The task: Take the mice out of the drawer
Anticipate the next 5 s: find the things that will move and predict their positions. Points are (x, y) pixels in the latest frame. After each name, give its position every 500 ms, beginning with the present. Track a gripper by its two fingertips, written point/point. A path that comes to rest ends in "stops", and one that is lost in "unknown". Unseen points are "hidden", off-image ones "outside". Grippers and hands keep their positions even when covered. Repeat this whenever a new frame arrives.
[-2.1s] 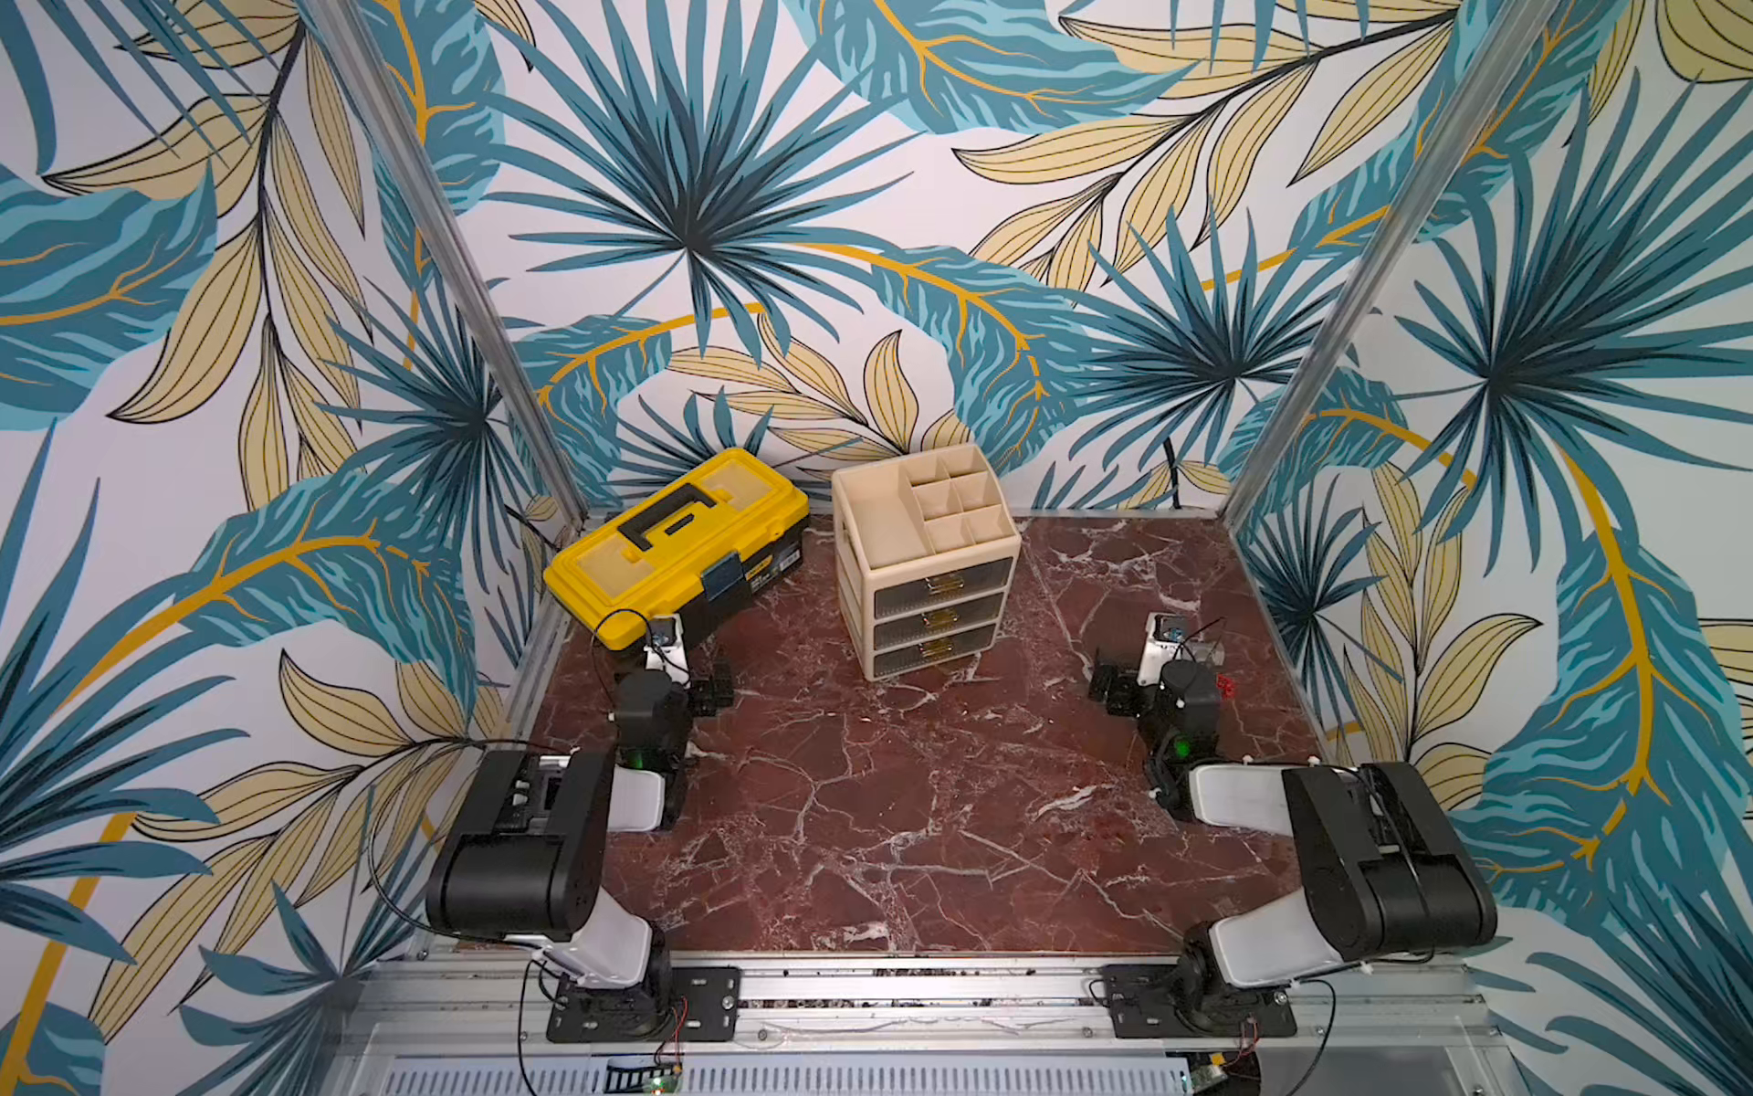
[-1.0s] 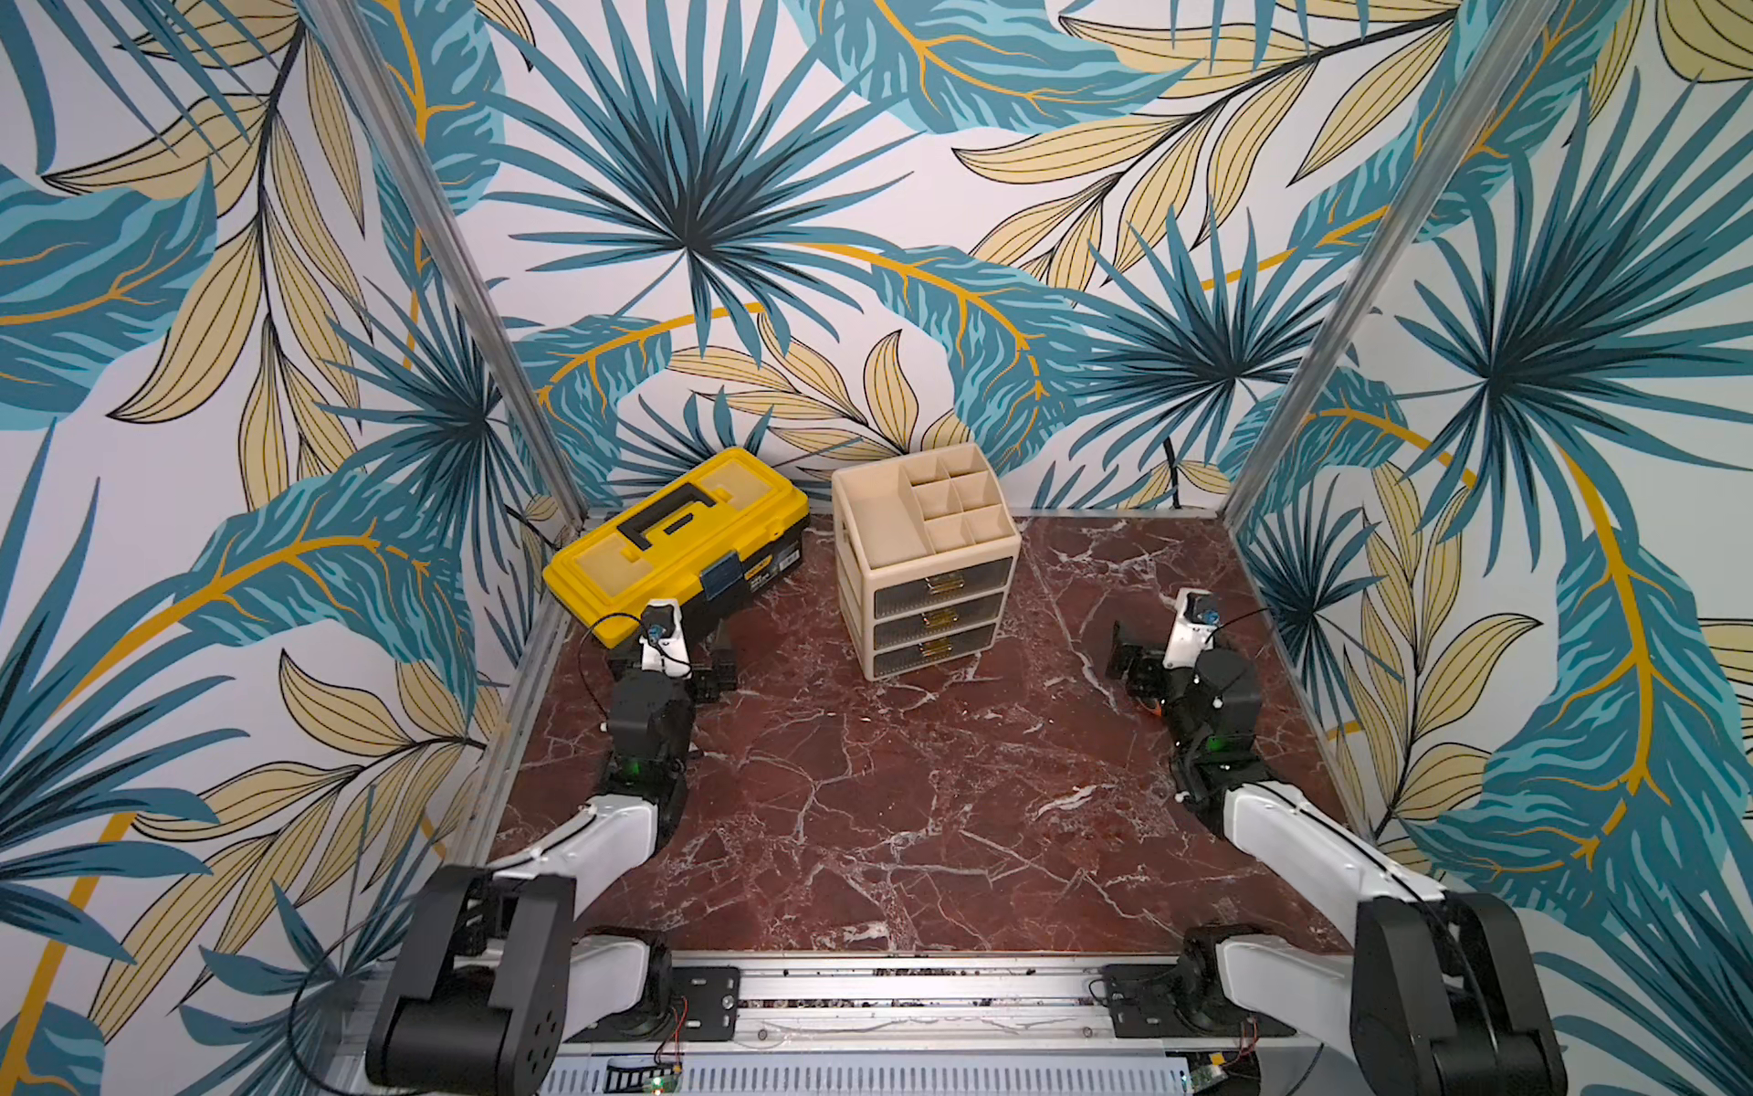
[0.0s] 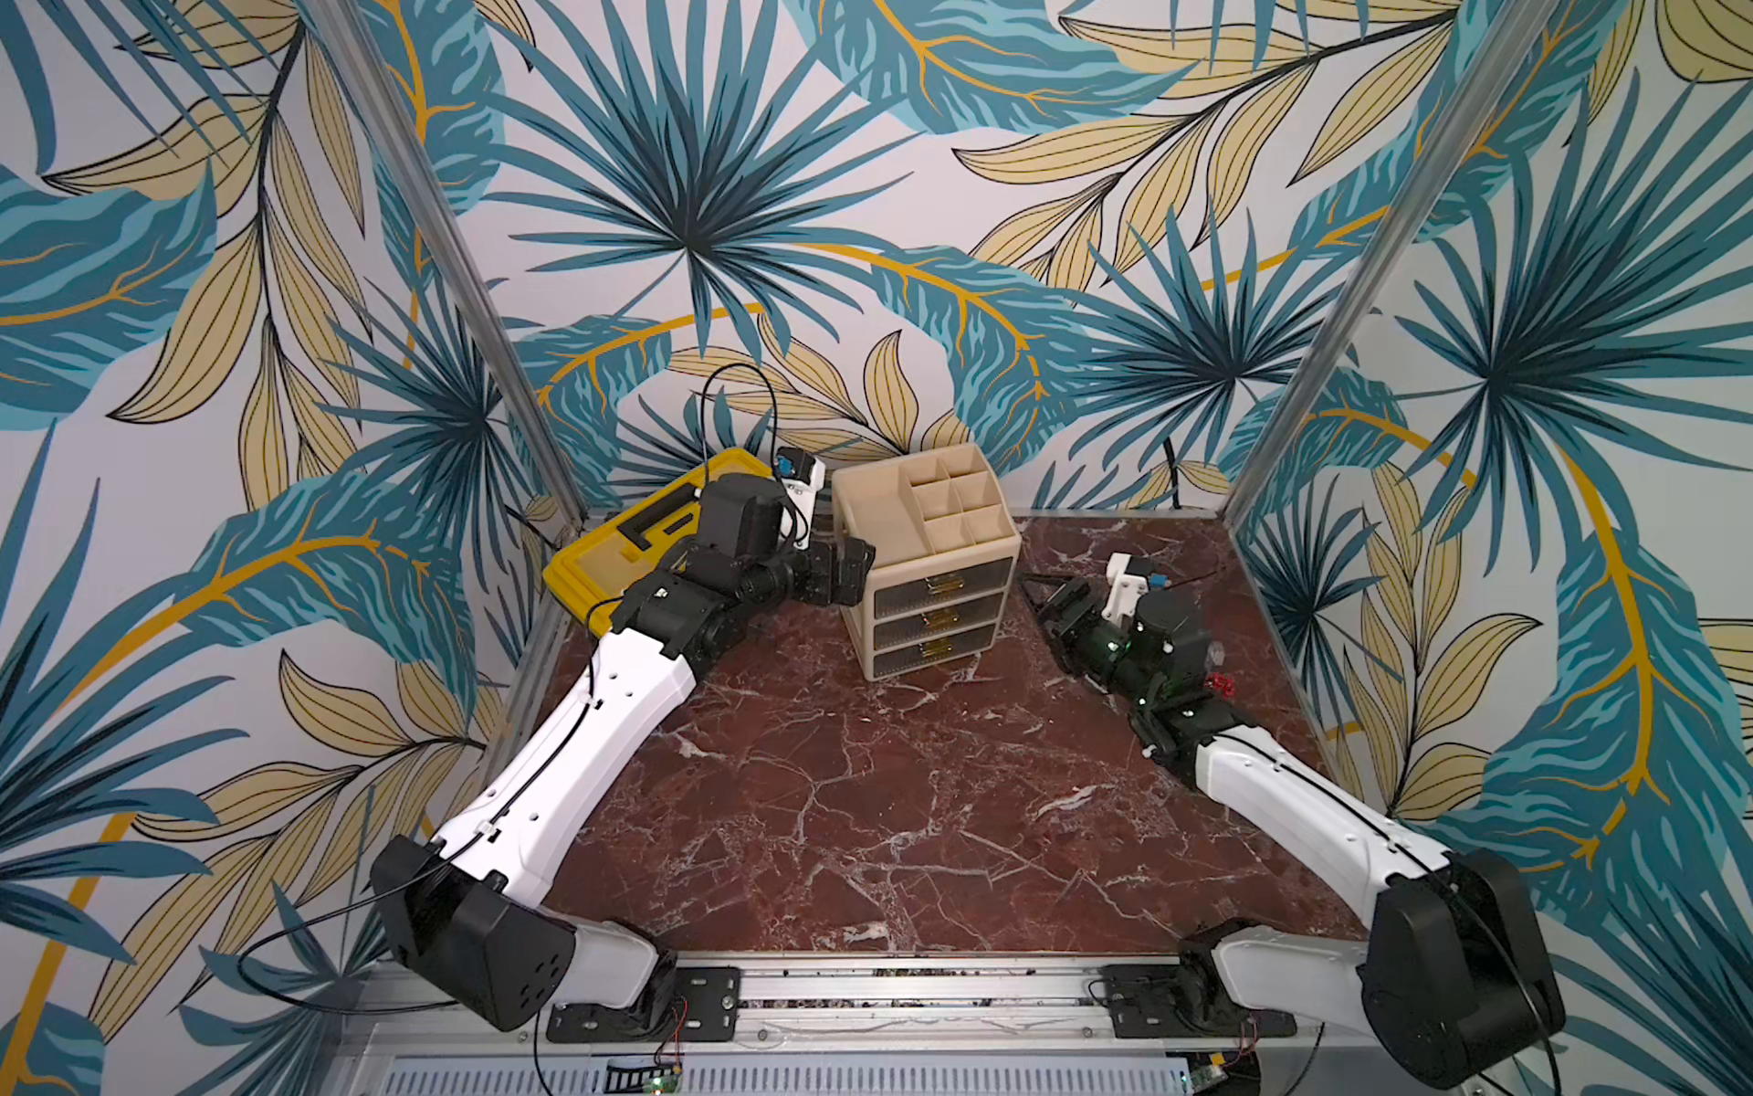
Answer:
translucent gray drawer: (931, 556) (931, 556) (931, 556) (931, 556) (932, 558) (937, 564) (950, 585) (963, 606) (971, 621) stops
dark gray computer mouse: hidden hidden hidden hidden hidden hidden (920, 600) (934, 623) (947, 638) stops
black computer mouse: hidden hidden hidden hidden hidden hidden (972, 578) (985, 592) (993, 604) stops
left gripper: (874, 553)/(863, 597) (884, 549)/(875, 590) (894, 545)/(886, 583) (899, 543)/(891, 579) (905, 543)/(897, 581) (912, 545)/(903, 581) (909, 549)/(901, 585) (906, 553)/(898, 589) (903, 549)/(896, 586) (923, 554)/(911, 589) (959, 578)/(936, 606)
right gripper: (1030, 570)/(1027, 597) (995, 582)/(992, 606) (963, 590)/(961, 611) (945, 584)/(948, 599) (947, 585)/(949, 596) (955, 594)/(955, 605) (970, 612)/(970, 623) (986, 631)/(986, 642) (999, 646)/(999, 657) stops

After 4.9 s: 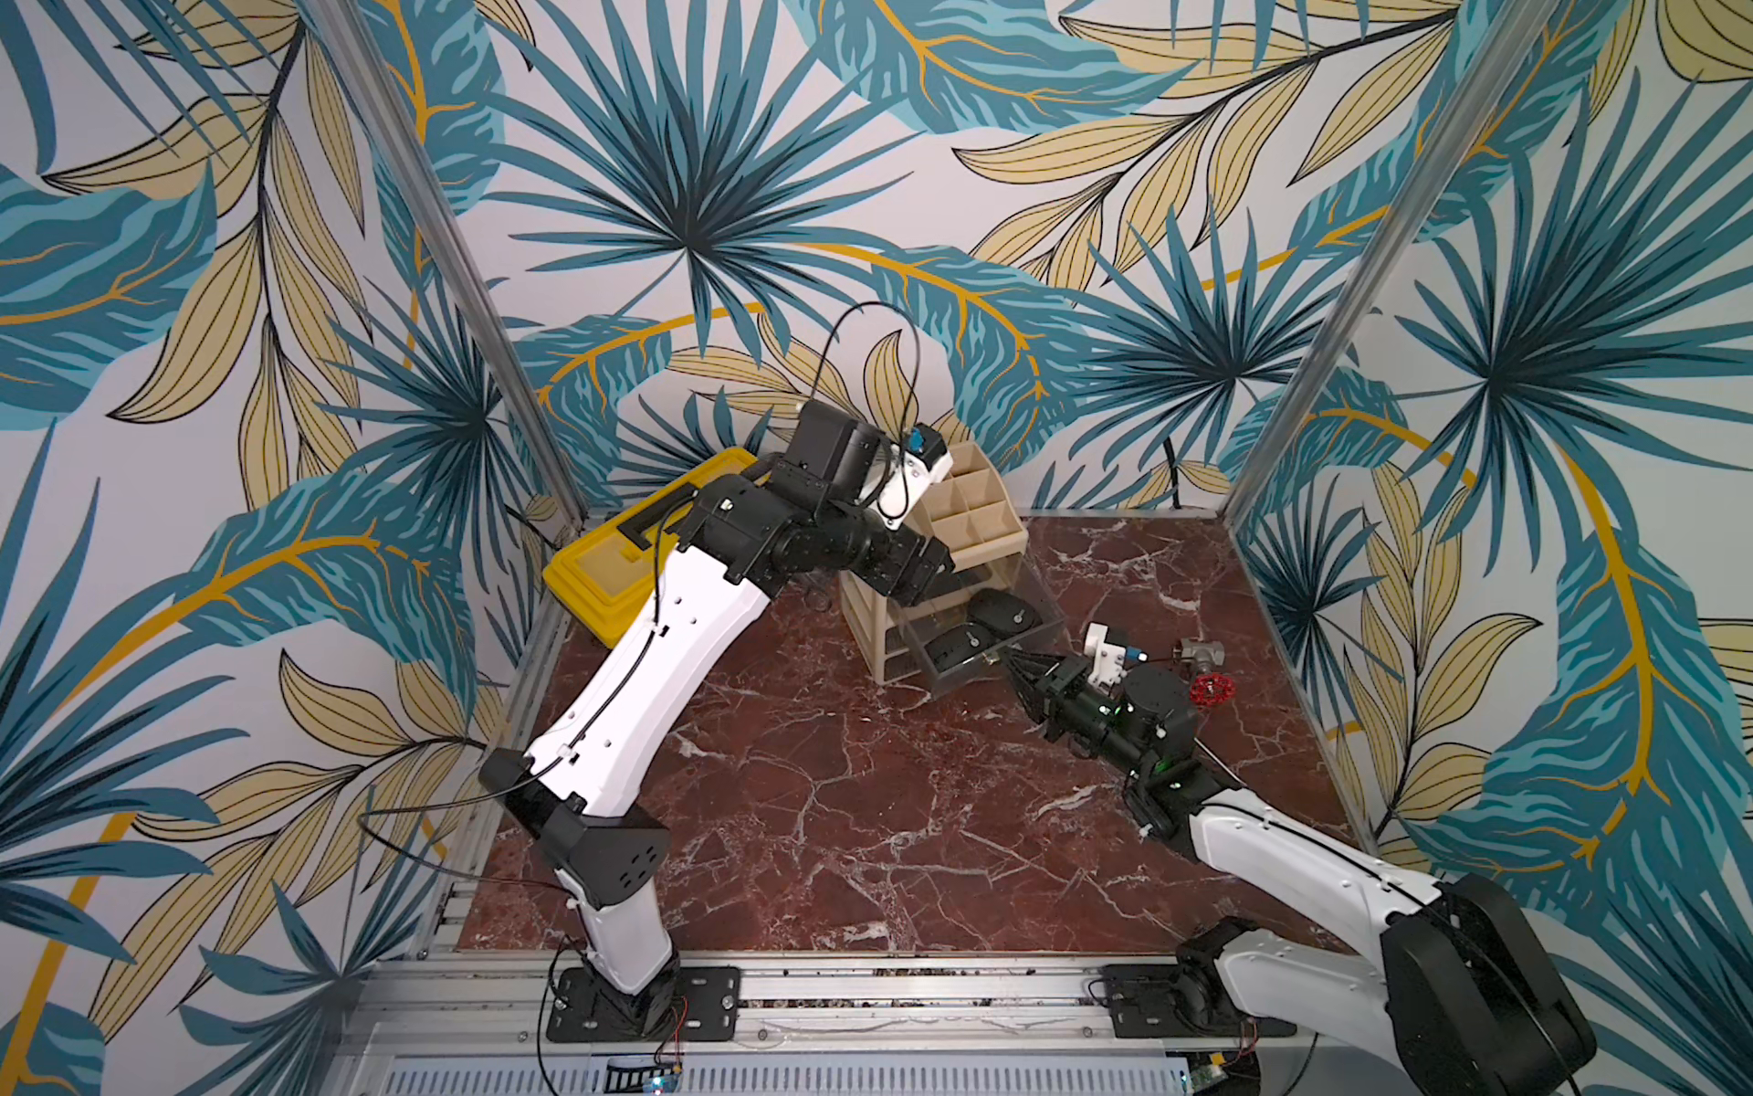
left gripper: (956, 567)/(934, 597) (971, 619)/(943, 643) stops

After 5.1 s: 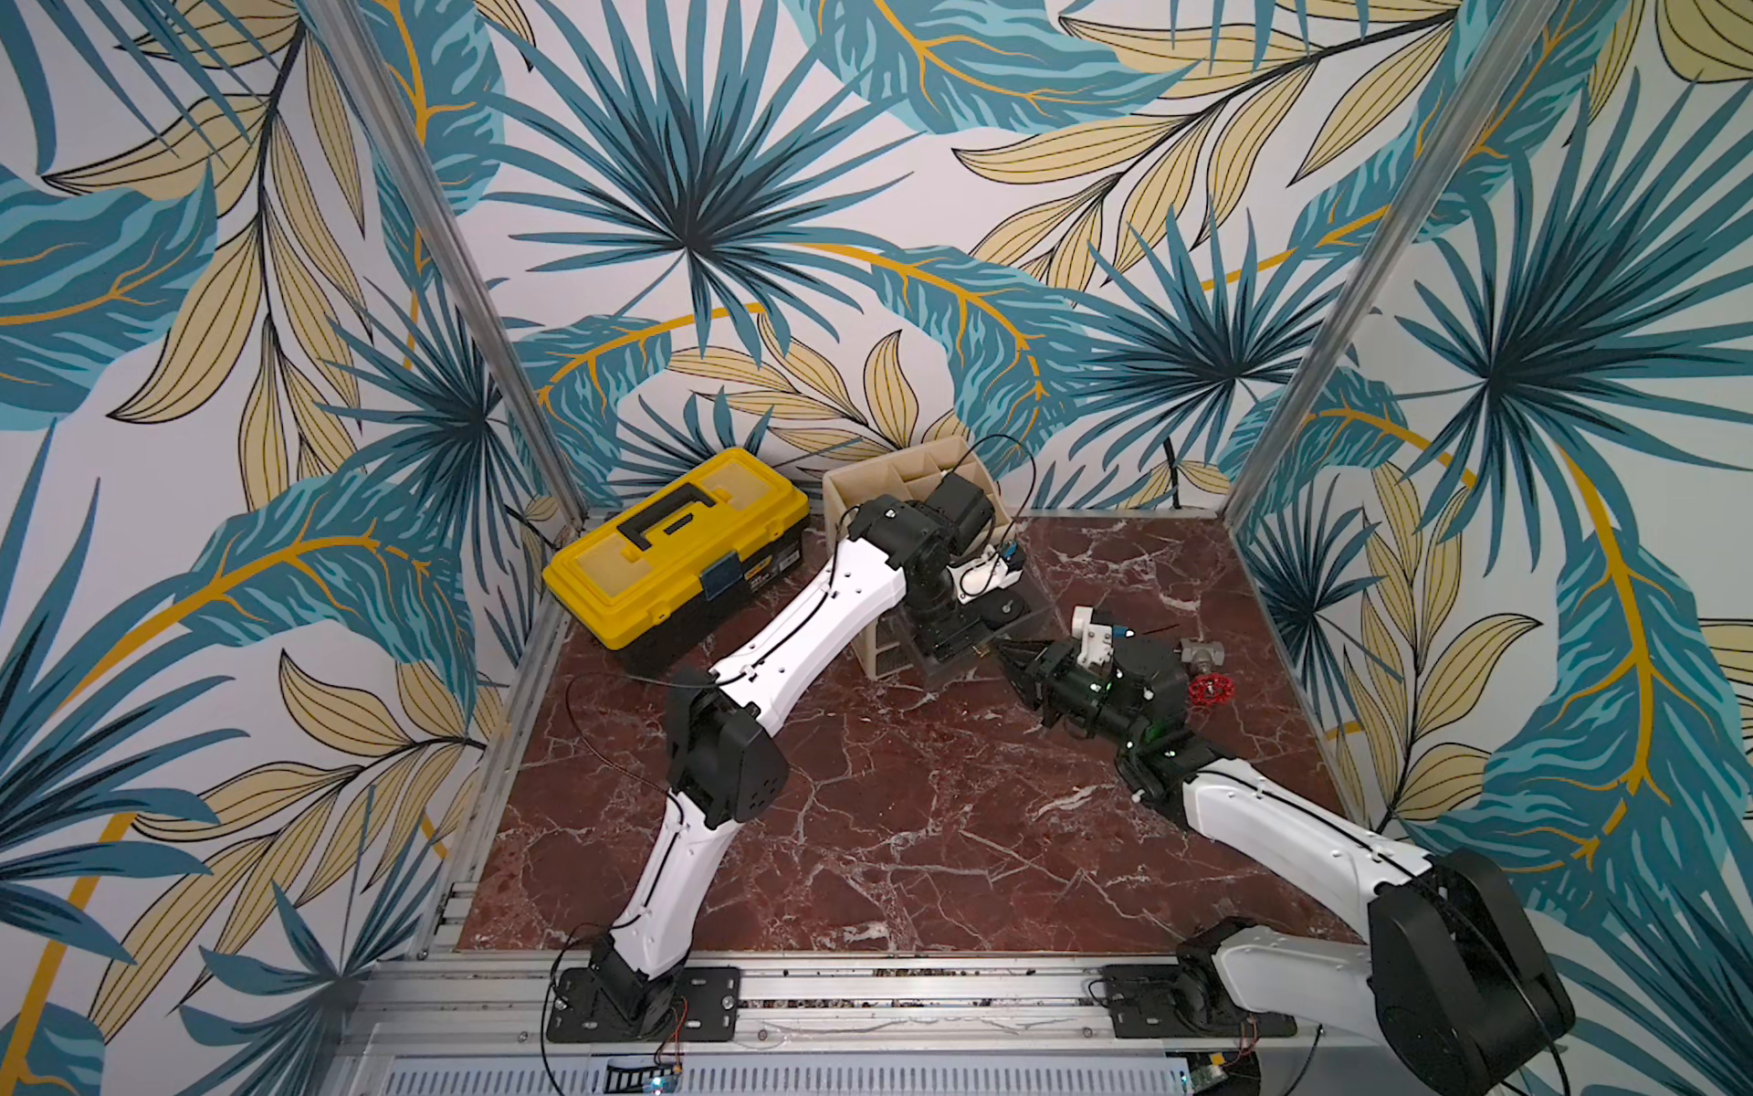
dark gray computer mouse: (950, 638) (950, 638) (950, 638) (948, 636) (945, 633) (945, 628) (908, 633) (846, 647) (797, 789) (791, 838) (789, 847)
left gripper: (967, 627)/(934, 649) (967, 630)/(937, 652) (967, 630)/(937, 652) (964, 628)/(934, 650) (964, 625)/(931, 647) (964, 620)/(931, 642) (926, 638)/(892, 651) (863, 674)/(827, 671) (811, 817)/(770, 819) (810, 862)/(769, 868) (809, 872)/(766, 878)
right gripper: (994, 638)/(994, 649) (994, 638)/(994, 649) (994, 638)/(994, 649) (994, 636)/(992, 647) (1000, 630)/(990, 645) (1007, 645)/(1000, 658) (1011, 680)/(1006, 690) (1011, 721)/(1008, 732) (1003, 740)/(1000, 751) (999, 749)/(997, 763) (997, 753)/(997, 767)

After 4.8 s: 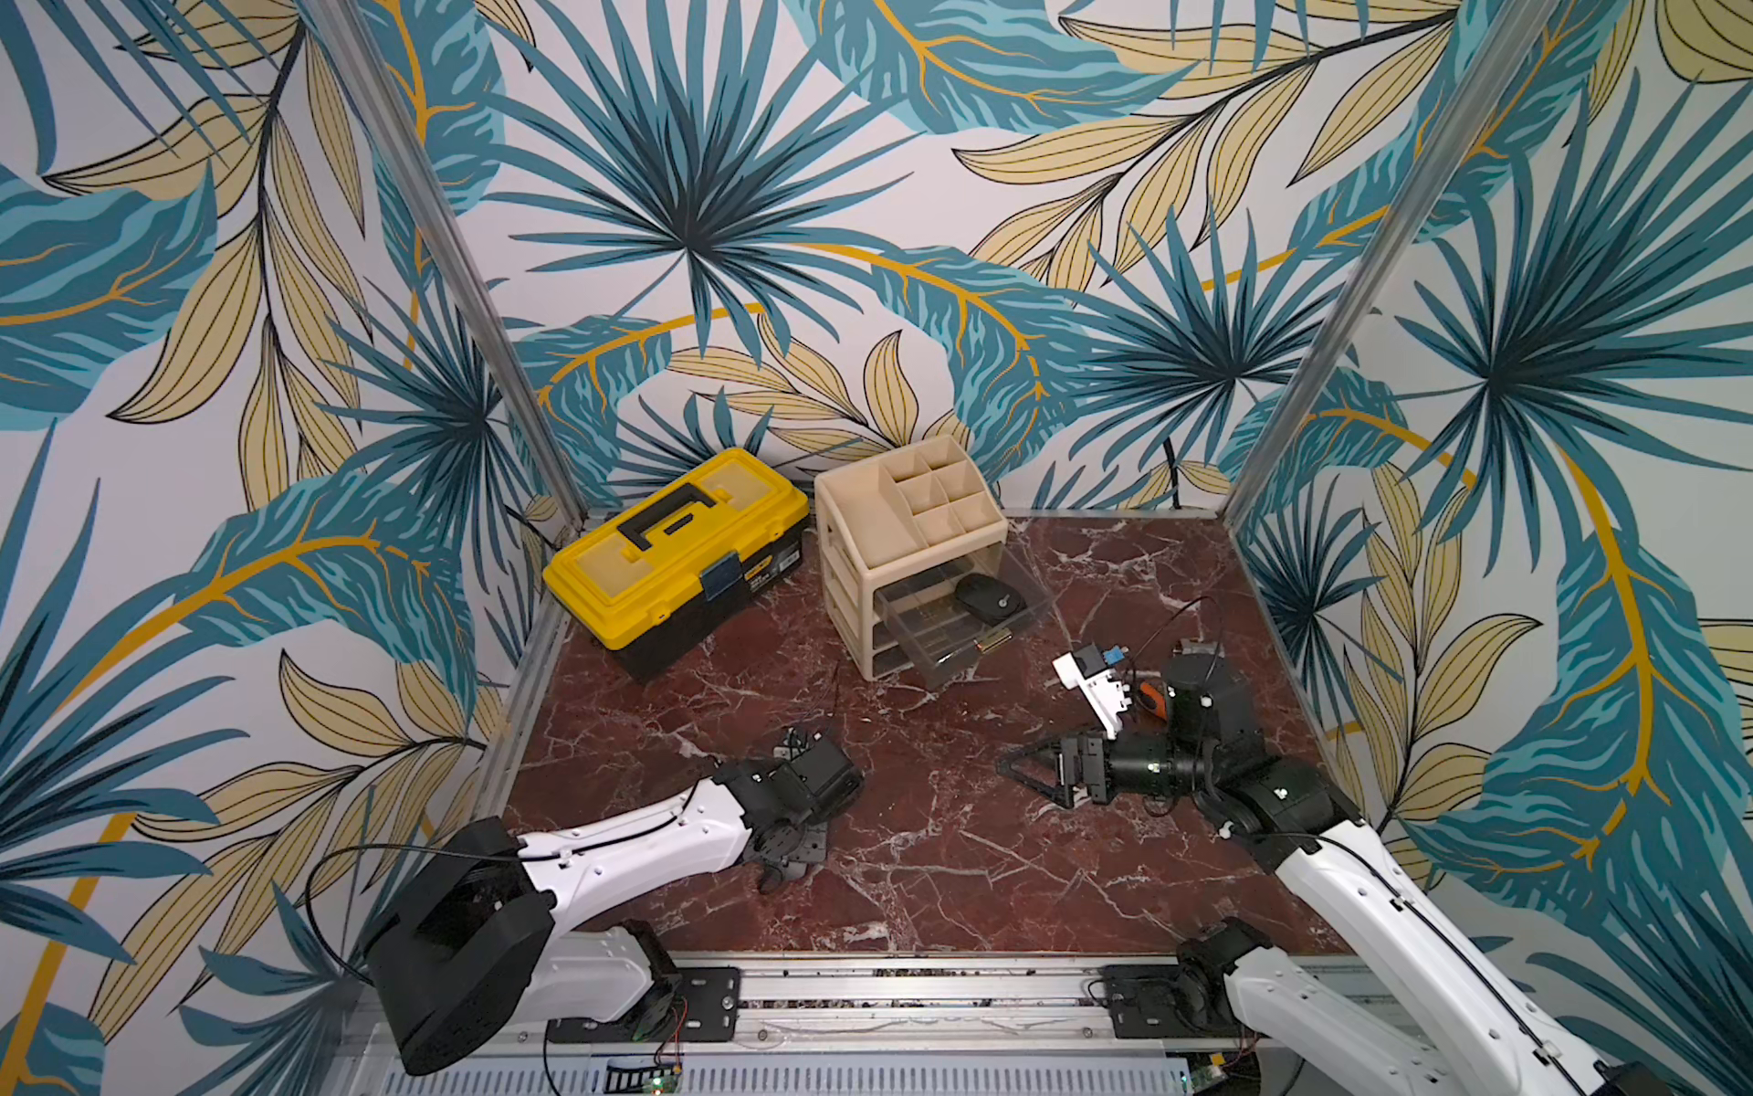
left gripper: (808, 871)/(767, 877) (810, 874)/(765, 879) (822, 857)/(762, 858) (905, 712)/(858, 707) (984, 627)/(942, 644) (1015, 600)/(975, 628) stops
right gripper: (997, 753)/(997, 767) (997, 753)/(997, 767) (1004, 743)/(1004, 756) (1023, 705)/(1021, 716) (1025, 674)/(1023, 685) (1016, 661)/(1013, 672) (1004, 657)/(1002, 668) (1000, 654)/(998, 665) stops

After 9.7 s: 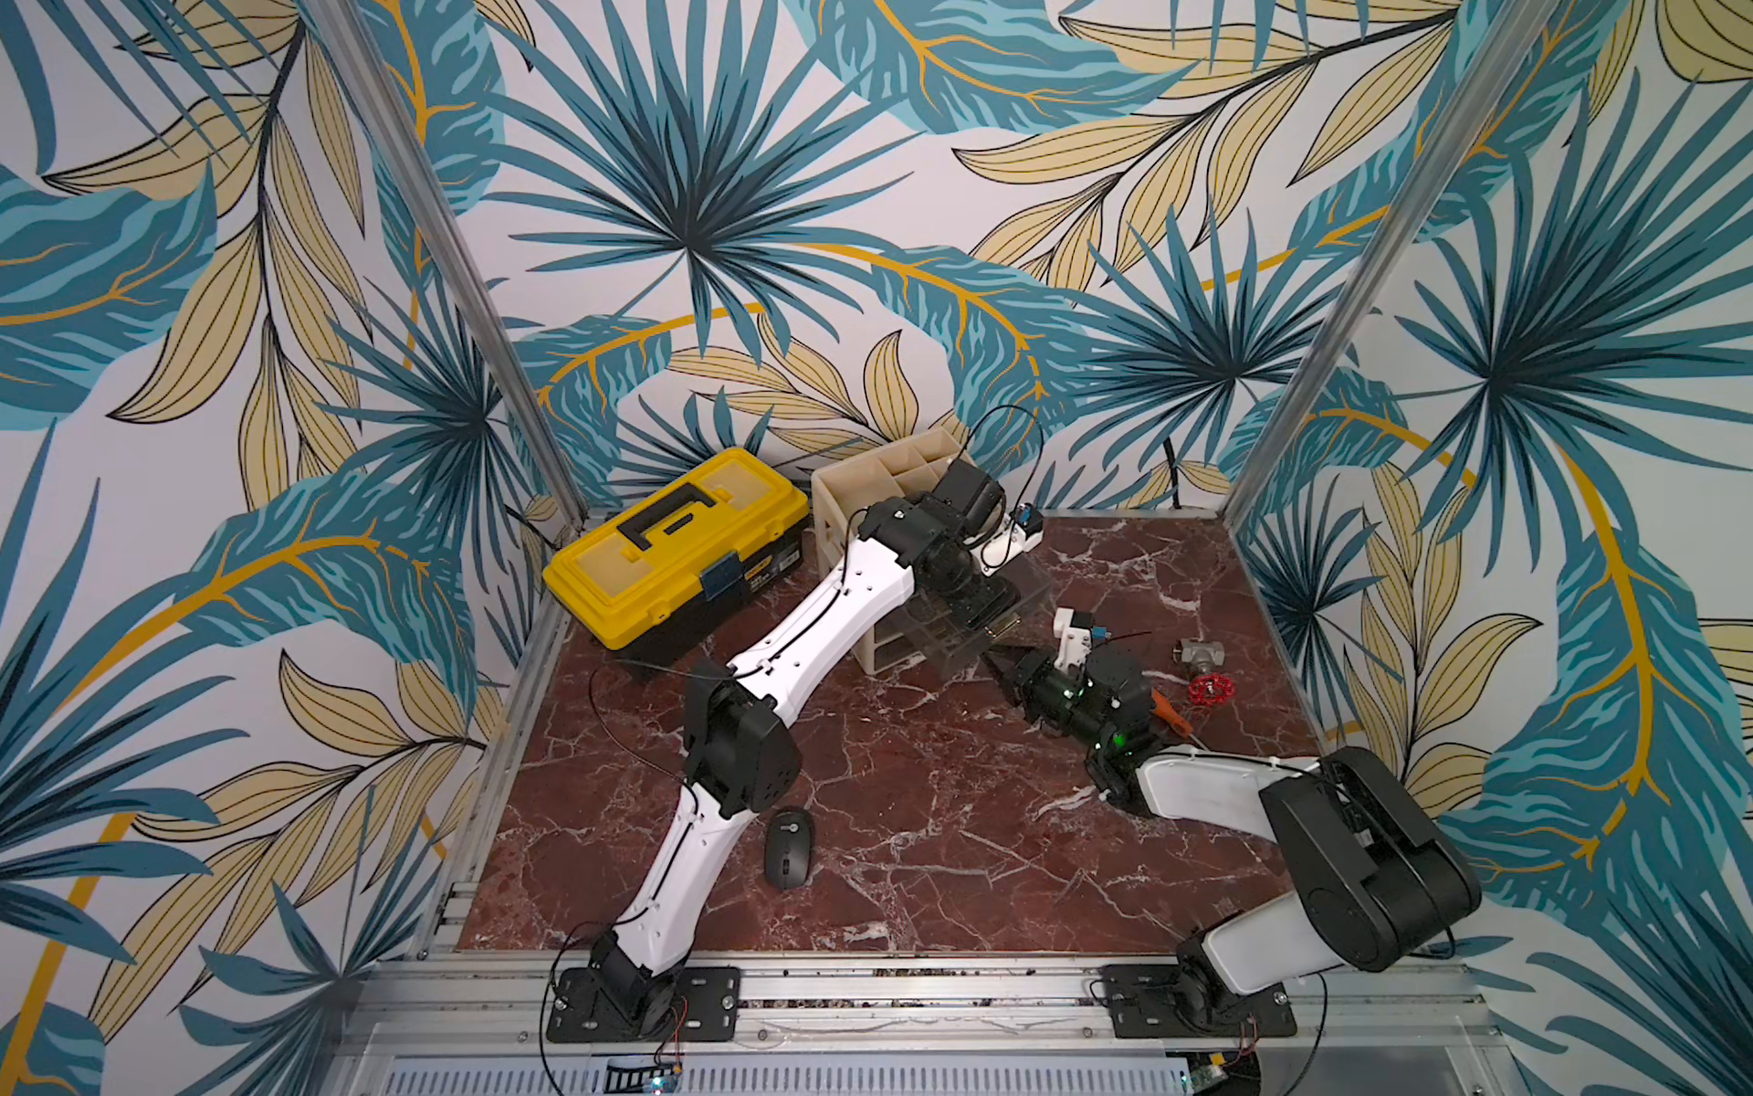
black computer mouse: (989, 603) (989, 601) (989, 600) (992, 598) (996, 595) (998, 590) (1000, 584) (986, 559) (915, 611) hidden hidden
left gripper: (1011, 597)/(978, 625) (1011, 596)/(978, 623) (1011, 595)/(978, 622) (1014, 591)/(980, 620) (1018, 588)/(982, 617) (1021, 583)/(984, 613) (1024, 578)/(986, 608) (1013, 553)/(972, 589) (934, 627)/(893, 641) (905, 748)/(861, 756) (895, 848)/(847, 868)

